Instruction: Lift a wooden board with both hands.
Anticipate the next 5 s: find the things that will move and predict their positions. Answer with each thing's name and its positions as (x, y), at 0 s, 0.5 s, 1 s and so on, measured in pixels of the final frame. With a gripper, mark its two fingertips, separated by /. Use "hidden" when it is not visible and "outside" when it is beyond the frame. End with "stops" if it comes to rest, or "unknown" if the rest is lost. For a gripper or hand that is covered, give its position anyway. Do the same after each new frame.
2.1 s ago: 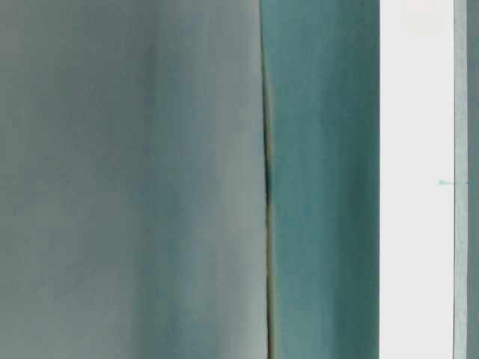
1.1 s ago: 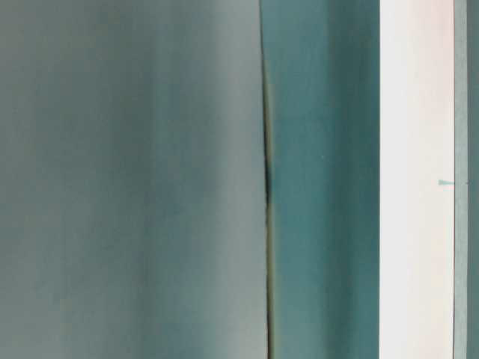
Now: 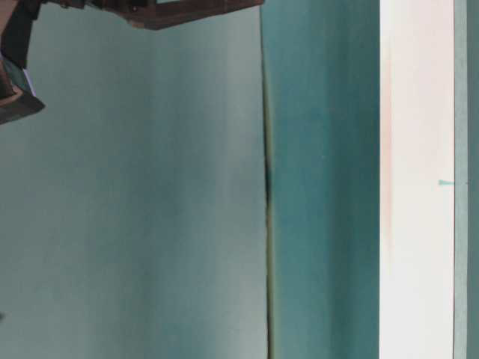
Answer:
white wooden board: (417, 182) (417, 182) (417, 182) (416, 182) (413, 181) (409, 178) (340, 177) (254, 176) (156, 180) hidden hidden
right gripper: (263, 0)/(268, 0) (342, 15)/(354, 0) (419, 15)/(454, 0) (426, 9)/(450, 1) (433, 7)/(444, 2) (432, 5)/(442, 0) (372, 1)/(381, 0) (278, 0)/(287, 0) (180, 0)/(189, 0) outside outside
left gripper: outside outside (418, 357)/(449, 358) (422, 358)/(445, 358) (426, 358)/(436, 358) (419, 358)/(430, 358) outside outside outside outside outside

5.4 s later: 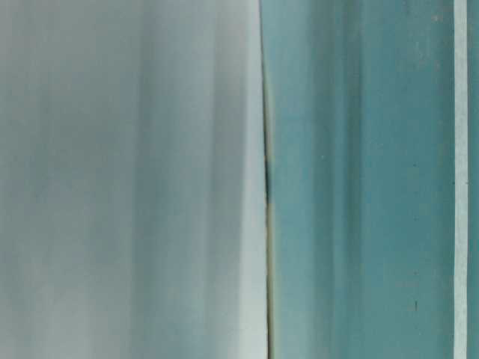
white wooden board: hidden hidden hidden hidden (89, 172) (212, 169) (276, 177) (335, 183) (378, 184) (402, 185) (414, 185)
right gripper: outside outside outside outside (90, 8)/(93, 2) (239, 15)/(245, 10) (297, 26)/(305, 22) (353, 33)/(362, 30) (393, 33)/(403, 29) (418, 35)/(428, 31) (431, 36)/(442, 33)
left gripper: outside outside outside outside (129, 358)/(135, 358) (222, 358)/(228, 358) (290, 358)/(298, 358) (354, 358)/(363, 358) (398, 358)/(407, 358) (420, 358)/(431, 358) (431, 358)/(441, 358)

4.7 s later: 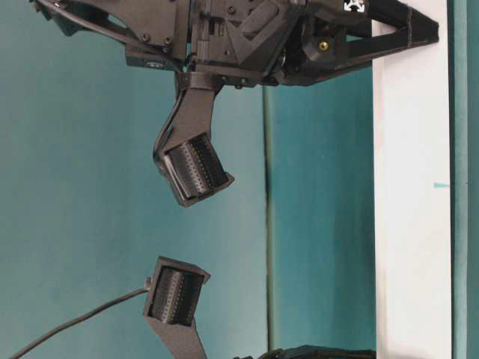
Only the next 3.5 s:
right gripper: (428, 35)/(439, 32) (432, 37)/(444, 34) (428, 39)/(453, 29) (424, 42)/(463, 23) (335, 59)/(364, 40) (245, 76)/(264, 58) (147, 68)/(157, 53) (36, 17)/(40, 11)
left gripper: (430, 358)/(440, 358) (432, 358)/(442, 358) (427, 358)/(447, 358) (423, 358)/(453, 358) outside outside outside outside

